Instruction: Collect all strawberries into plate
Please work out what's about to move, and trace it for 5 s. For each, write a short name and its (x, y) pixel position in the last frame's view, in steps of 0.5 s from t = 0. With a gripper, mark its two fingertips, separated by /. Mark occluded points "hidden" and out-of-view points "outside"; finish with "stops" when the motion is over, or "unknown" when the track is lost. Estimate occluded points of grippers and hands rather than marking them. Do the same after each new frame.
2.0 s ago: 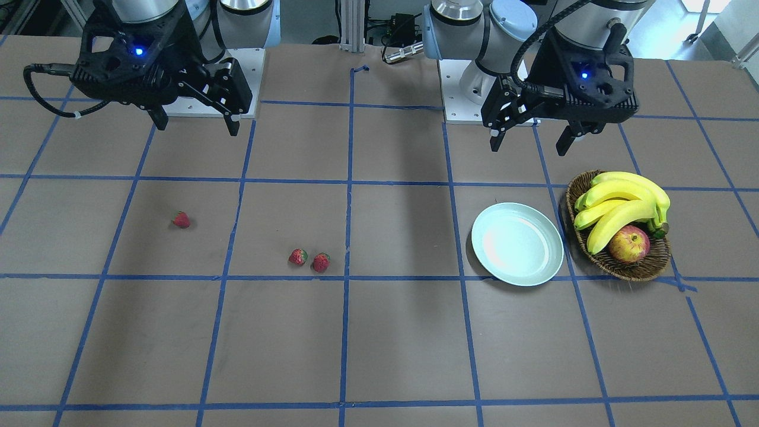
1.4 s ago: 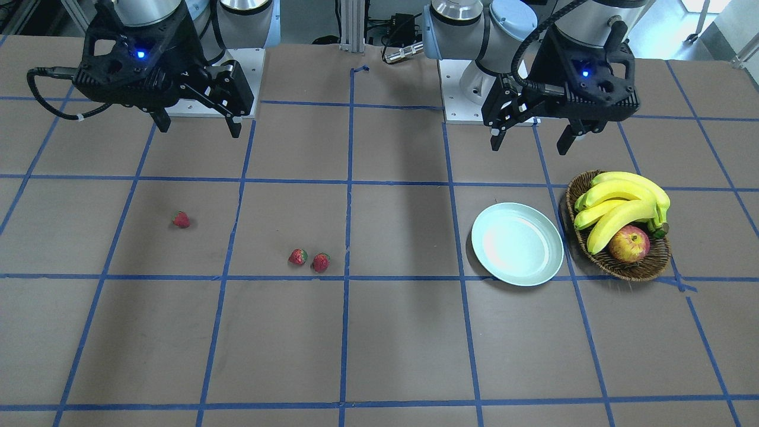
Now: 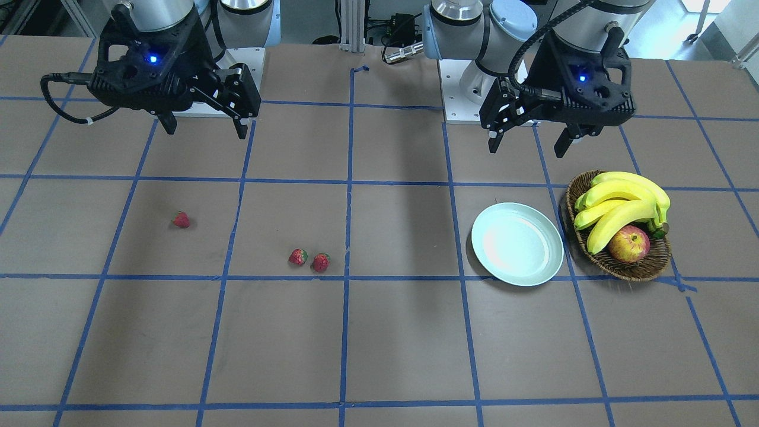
robot's left gripper: (555, 153)/(495, 150) (556, 155)/(495, 152) (555, 156)/(495, 152) (547, 165)/(487, 161) stops
robot's right gripper: (242, 135)/(177, 130) (244, 138)/(179, 134) (244, 138)/(180, 134) (244, 138)/(179, 133) (245, 139)/(181, 134) (249, 150)/(185, 146) (262, 172)/(203, 166) (312, 226)/(261, 224) (347, 253)/(305, 254) (348, 258)/(310, 259) (340, 258)/(322, 258)

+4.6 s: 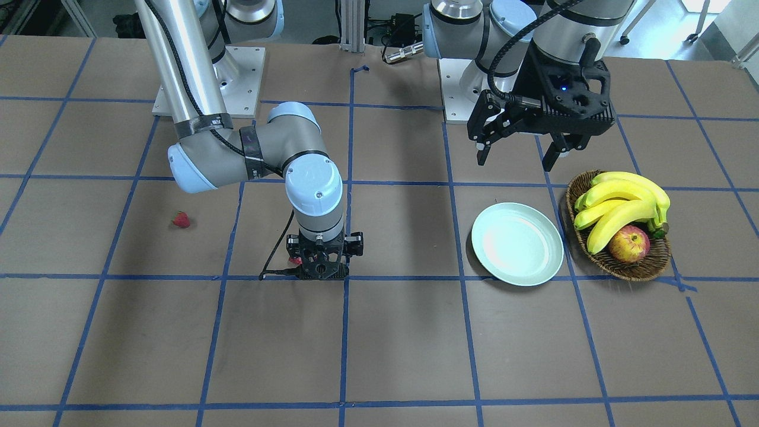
robot's left gripper: (543, 168)/(483, 163) (543, 168)/(484, 163) (544, 168)/(484, 163) (546, 168)/(486, 163) (547, 168)/(487, 163) (529, 182)/(471, 175) (465, 218)/(416, 211) (428, 235)/(386, 231) (415, 235)/(377, 231) (403, 235)/(379, 233) (398, 237)/(383, 235)
robot's right gripper: (348, 258)/(311, 259) (339, 258)/(323, 258) (374, 245)/(359, 245) (407, 223)/(384, 224) (397, 230)/(355, 232) (327, 232)/(280, 231) (306, 230)/(260, 227) (306, 240)/(263, 238) (310, 249)/(270, 248) (310, 254)/(276, 254) (302, 255)/(287, 255)

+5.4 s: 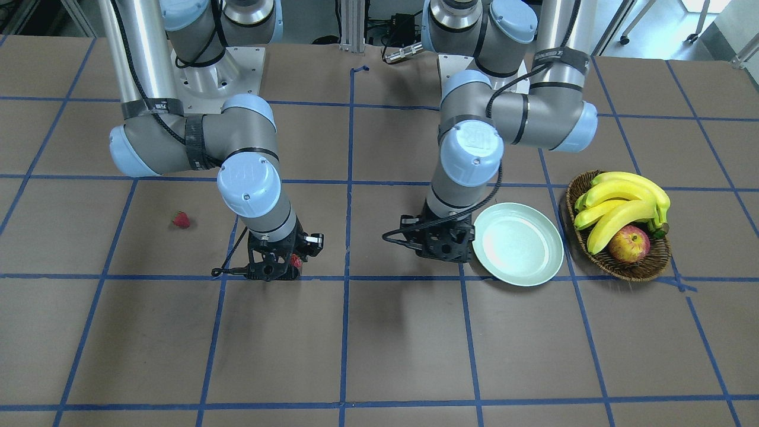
red strawberry with green top: (295, 263) hidden hidden hidden (425, 234) hidden hidden hidden hidden hidden hidden
red strawberry: (180, 219) (180, 219) (180, 219) (180, 219) (180, 219) (180, 219) (180, 219) (179, 221) (171, 234) stops
robot's left gripper: (434, 250)/(418, 248) (502, 255)/(486, 253) (525, 249)/(510, 247) (534, 248)/(509, 245) (531, 247)/(497, 244) (474, 241)/(440, 240) (440, 234)/(408, 234) (437, 232)/(408, 232) (430, 237)/(417, 236) (461, 249)/(447, 249) (513, 251)/(499, 250)
robot's right gripper: (306, 257)/(290, 257) (349, 250)/(333, 250) (399, 235)/(383, 236) (408, 232)/(371, 233) (334, 231)/(286, 231) (241, 217)/(193, 218) (189, 213)/(146, 216) (198, 215)/(162, 218) (184, 218)/(176, 218) (197, 222)/(197, 222) (256, 226)/(255, 226)

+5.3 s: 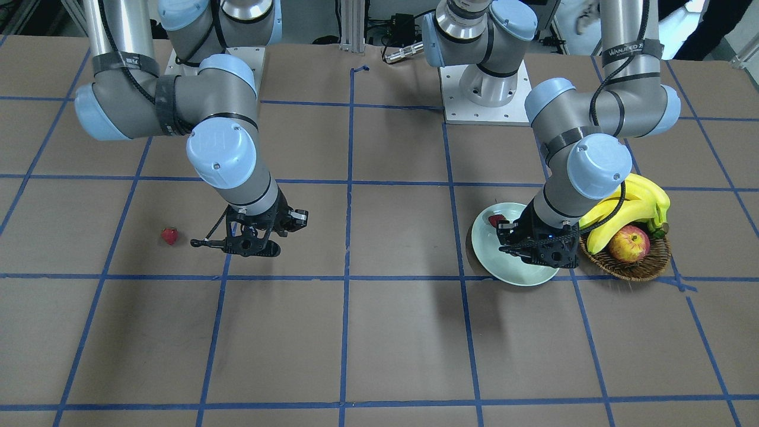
red strawberry: (170, 235) (168, 234) (166, 235) (164, 240) (161, 244) (162, 245) (161, 246) (165, 248) (228, 244) (332, 236) (378, 235)
robot's left gripper: (522, 251)/(508, 250) (534, 250)/(519, 249) (549, 248)/(512, 246) (548, 248)/(511, 246) (548, 248)/(511, 246) (549, 248)/(512, 246) (550, 247)/(513, 245) (550, 248)/(513, 245) (555, 249)/(517, 247) (580, 250)/(542, 249) (584, 250)/(546, 249)
robot's right gripper: (283, 232)/(283, 232) (223, 230)/(210, 231) (190, 221)/(155, 227) (179, 227)/(159, 230) (167, 232)/(167, 232) (171, 235)/(161, 235) (174, 244)/(151, 246) (171, 248)/(155, 249) (232, 247)/(215, 247) (353, 234)/(337, 233) (397, 229)/(382, 229)

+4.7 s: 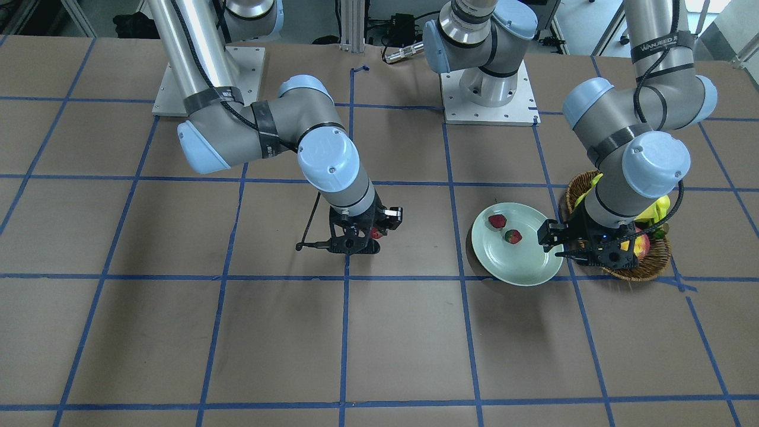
red strawberry: (376, 232) (380, 237) (383, 240) (383, 240) (383, 240) hidden hidden hidden hidden hidden (510, 250)
robot's left gripper: (584, 250)/(546, 249) (583, 251)/(546, 249) (574, 254)/(536, 251) (503, 257)/(467, 253) (420, 246)/(385, 246) (396, 243)/(362, 243) (396, 239)/(364, 239) (388, 239)/(373, 239) (417, 247)/(401, 247) (483, 258)/(467, 258) (517, 252)/(500, 251)
robot's right gripper: (384, 230)/(368, 230) (399, 226)/(380, 228) (380, 209)/(335, 213) (306, 173)/(251, 173) (243, 157)/(180, 158) (235, 153)/(168, 156) (233, 160)/(166, 162) stops

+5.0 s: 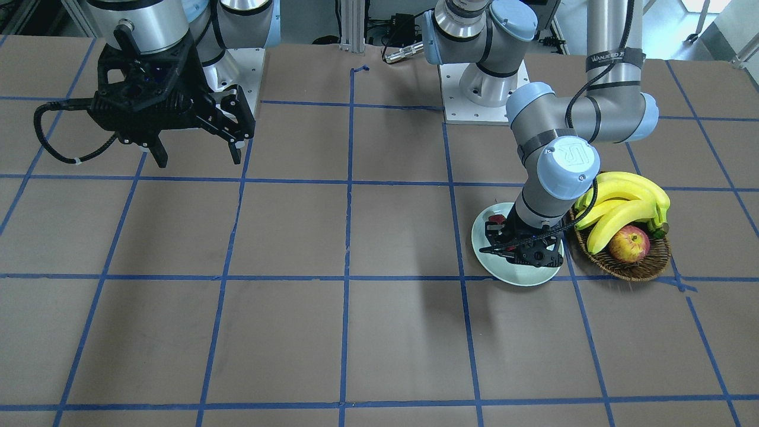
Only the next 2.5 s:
red strawberry: (510, 250) (501, 259) (499, 262) stops
robot's left gripper: (517, 252)/(500, 251) (535, 251)/(498, 249) (567, 213)/(513, 209) (549, 151)/(486, 143) (546, 140)/(483, 130) (557, 140)/(494, 131)

